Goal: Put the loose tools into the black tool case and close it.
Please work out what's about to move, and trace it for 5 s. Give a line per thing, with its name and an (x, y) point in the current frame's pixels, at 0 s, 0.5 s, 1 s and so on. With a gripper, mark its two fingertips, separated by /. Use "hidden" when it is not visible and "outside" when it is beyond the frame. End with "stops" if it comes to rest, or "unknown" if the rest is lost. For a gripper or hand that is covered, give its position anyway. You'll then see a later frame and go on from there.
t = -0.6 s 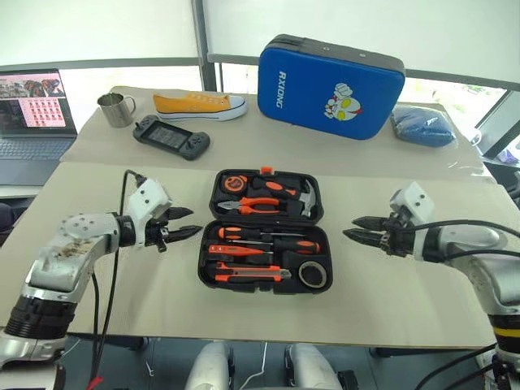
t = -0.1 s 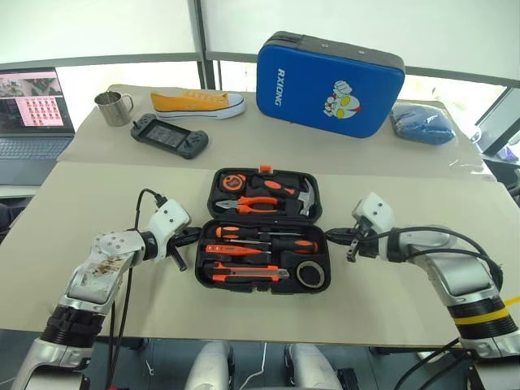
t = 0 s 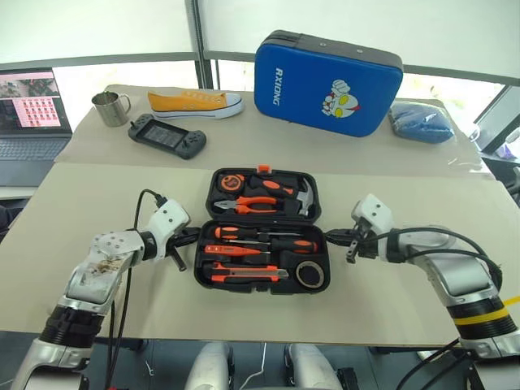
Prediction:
black tool case: (262, 233) (262, 248) (262, 264) (263, 270) (268, 255) (272, 241) (274, 236) (270, 253) (267, 266) (269, 261) (274, 254)
left gripper: (201, 229)/(201, 235) (193, 228)/(200, 236) (185, 227)/(199, 237) (187, 220)/(205, 231) (197, 214)/(209, 222) (208, 207)/(214, 213) (202, 208)/(210, 215) (177, 228)/(191, 243) (166, 230)/(181, 249) (202, 216)/(204, 226) (235, 218)/(235, 223)
right gripper: (324, 233)/(325, 237) (332, 231)/(327, 240) (339, 229)/(329, 244) (339, 222)/(325, 239) (336, 214)/(326, 227) (333, 207)/(328, 215) (341, 210)/(337, 220) (358, 238)/(349, 260) (361, 281)/(353, 307) (329, 293)/(327, 304) (322, 268)/(321, 272)

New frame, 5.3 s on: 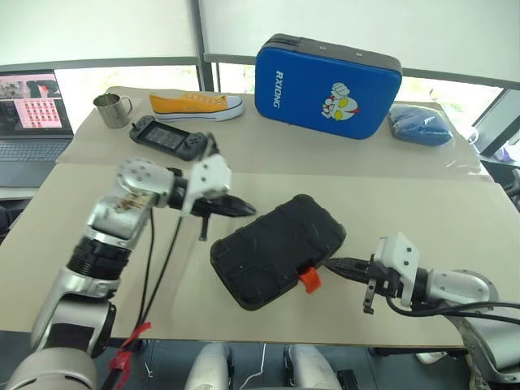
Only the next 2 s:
black tool case: (277, 251) (277, 251) (277, 251) (273, 248) (266, 246)
left gripper: (255, 210)/(256, 213) (269, 239)/(270, 244) (271, 237)/(271, 242) (274, 236)/(275, 241) (263, 232)/(266, 240)
right gripper: (323, 261)/(323, 264) (312, 279)/(313, 282) (308, 278)/(308, 283) (304, 270)/(304, 274) (319, 259)/(316, 266)

